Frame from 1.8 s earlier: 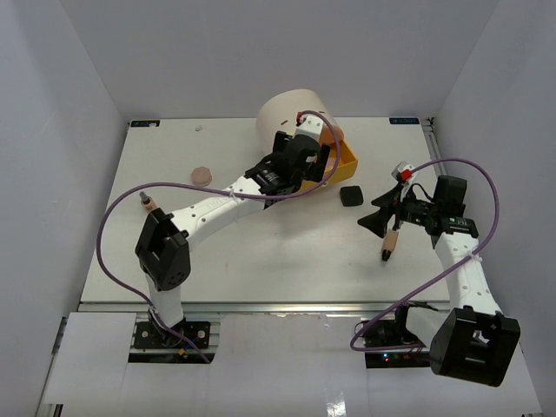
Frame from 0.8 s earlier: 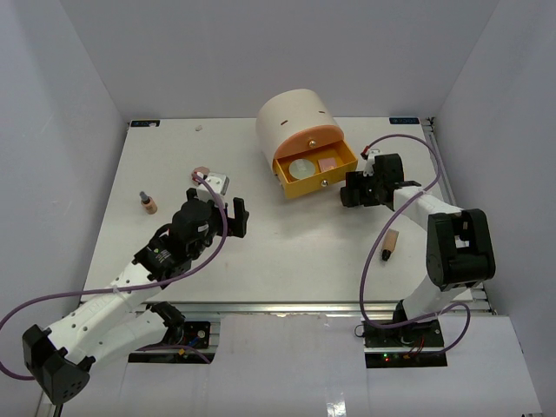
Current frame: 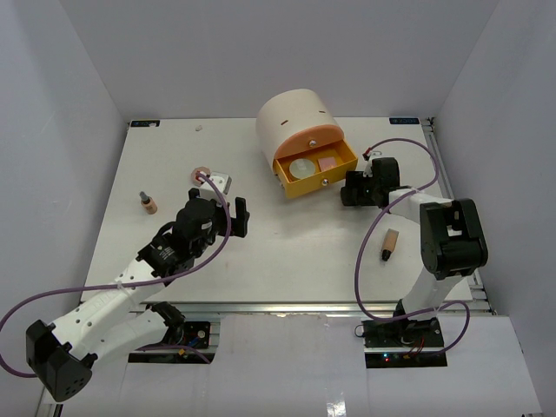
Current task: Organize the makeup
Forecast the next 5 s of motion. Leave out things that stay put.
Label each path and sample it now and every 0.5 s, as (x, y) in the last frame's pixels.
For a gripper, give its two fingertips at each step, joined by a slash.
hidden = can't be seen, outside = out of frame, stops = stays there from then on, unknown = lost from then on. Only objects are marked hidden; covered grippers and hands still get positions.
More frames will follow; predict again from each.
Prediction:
black square compact: (351, 195) (351, 195) (354, 195) (361, 202) (367, 174) (334, 144) (328, 159) (319, 151) stops
robot's left gripper: (219, 206)/(248, 213) (219, 206)/(248, 213) (219, 206)/(248, 213) (220, 206)/(248, 213) (221, 207)/(249, 214) (221, 206)/(249, 213) (221, 206)/(249, 213) (216, 204)/(244, 207) (200, 188)/(225, 182) (192, 180)/(216, 175) (190, 180)/(212, 176)
robot's right gripper: (344, 198)/(367, 198) (342, 196)/(366, 197) (345, 195)/(364, 196) (353, 203)/(372, 204) (362, 177)/(382, 172) (330, 151)/(347, 141) (324, 157)/(344, 145) (336, 167)/(357, 146) (343, 220)/(356, 198) (347, 216)/(361, 195) (350, 216)/(363, 194)

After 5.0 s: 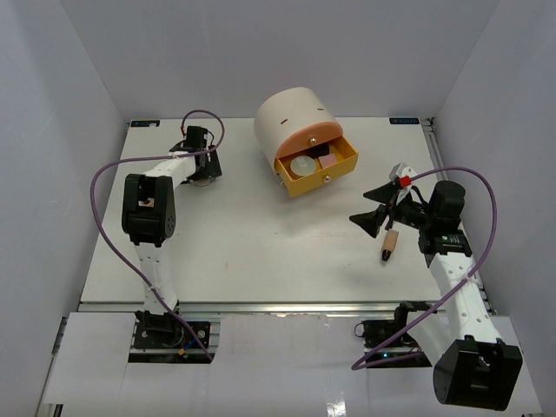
pink octagonal compact: (202, 177) (206, 179) (261, 150) hidden hidden hidden hidden hidden (325, 162) stops
robot's left gripper: (190, 181)/(213, 176) (195, 180)/(213, 176) (243, 152)/(263, 152) (305, 154)/(326, 160) (326, 133)/(348, 140) (327, 139)/(348, 147) (324, 137)/(347, 147) (328, 143)/(351, 153) (253, 150)/(265, 152) (224, 203)/(236, 204) (222, 204)/(235, 205)
robot's right gripper: (349, 216)/(363, 194) (351, 215)/(364, 194) (353, 215)/(368, 194) (357, 214)/(372, 195) (358, 214)/(373, 194) (358, 213)/(373, 194) (360, 213)/(375, 194) (360, 214)/(376, 194) (356, 218)/(359, 203) (328, 207)/(328, 206) (324, 188)/(324, 186)

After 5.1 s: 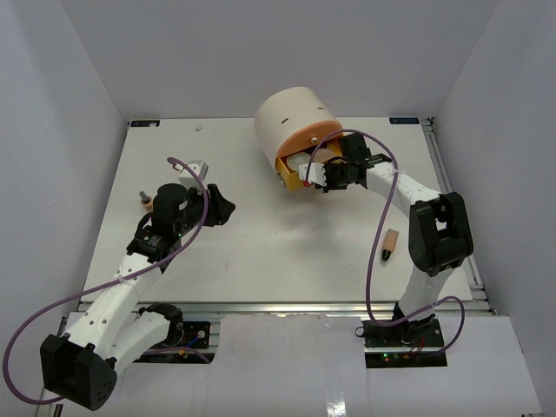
grey-green drawer: (308, 170) (308, 170) (308, 170) (308, 170) (308, 170) (308, 170) (308, 170) (308, 170) (311, 172) (318, 179) (319, 180)
robot's right gripper: (322, 184)/(321, 181) (307, 172)/(308, 163) (308, 185)/(313, 173) (315, 180)/(315, 180) (320, 157)/(321, 157) (318, 170)/(320, 169) (306, 177)/(317, 175) (307, 172)/(313, 172) (315, 177)/(318, 177) (328, 195)/(332, 195) (326, 198)/(344, 194)

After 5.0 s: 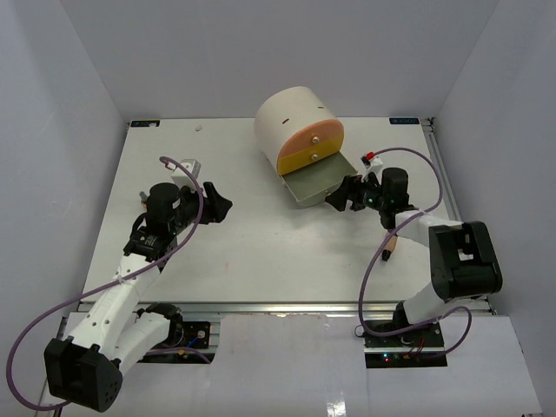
beige tube with black cap: (389, 245) (389, 245) (389, 245) (391, 246) (387, 235) (340, 187) (314, 174) (309, 182) stops
robot's left gripper: (214, 200)/(231, 202) (213, 198)/(230, 200) (213, 198)/(230, 200) (213, 198)/(230, 200) (213, 198)/(230, 200) (210, 199)/(228, 201) (207, 199)/(225, 200) (205, 199)/(223, 199) (166, 214)/(187, 203) (141, 223)/(161, 209) (141, 213)/(158, 203)
robot's right gripper: (326, 198)/(343, 195) (361, 208)/(387, 198) (380, 239)/(407, 238) (381, 245)/(395, 247) (380, 226)/(389, 225) (334, 173)/(338, 163) (324, 173)/(329, 159) (320, 184)/(330, 163) (335, 223)/(346, 199) (338, 223)/(347, 198) (340, 222)/(349, 197)

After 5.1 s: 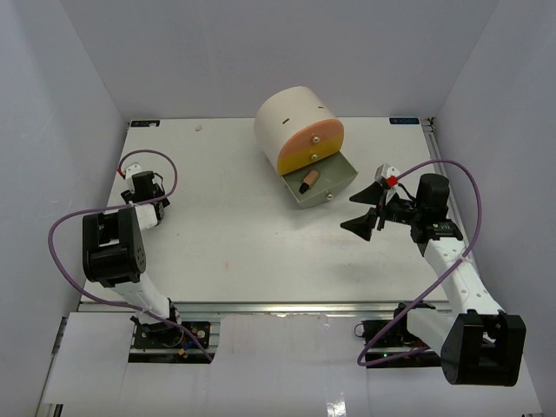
robot's left gripper: (140, 209)/(156, 200) (149, 203)/(159, 197) (232, 178)/(243, 177) (299, 170)/(311, 175) (309, 170)/(319, 178) (311, 172)/(319, 181) (311, 174)/(322, 187) (319, 173)/(329, 182) (278, 181)/(282, 183) (267, 201)/(273, 206) (249, 205)/(263, 213)
robot's right gripper: (340, 223)/(349, 198) (346, 220)/(356, 196) (357, 218)/(370, 195) (363, 216)/(376, 194) (365, 214)/(379, 194) (367, 215)/(381, 195) (368, 214)/(383, 194) (369, 213)/(383, 194) (370, 212)/(383, 197) (370, 207)/(383, 194) (356, 208)/(360, 206)

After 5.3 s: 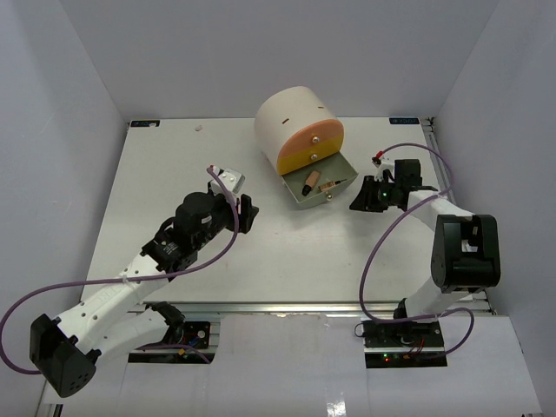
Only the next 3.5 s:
grey-green drawer: (319, 180) (319, 180) (319, 180) (317, 178) (311, 172) (308, 169) stops
robot's right gripper: (350, 207)/(354, 207) (340, 200)/(344, 203) (335, 208)/(338, 211) (328, 204)/(330, 207) (320, 175)/(322, 178) (316, 166)/(318, 168) (327, 169)/(342, 173) (359, 187)/(382, 175)

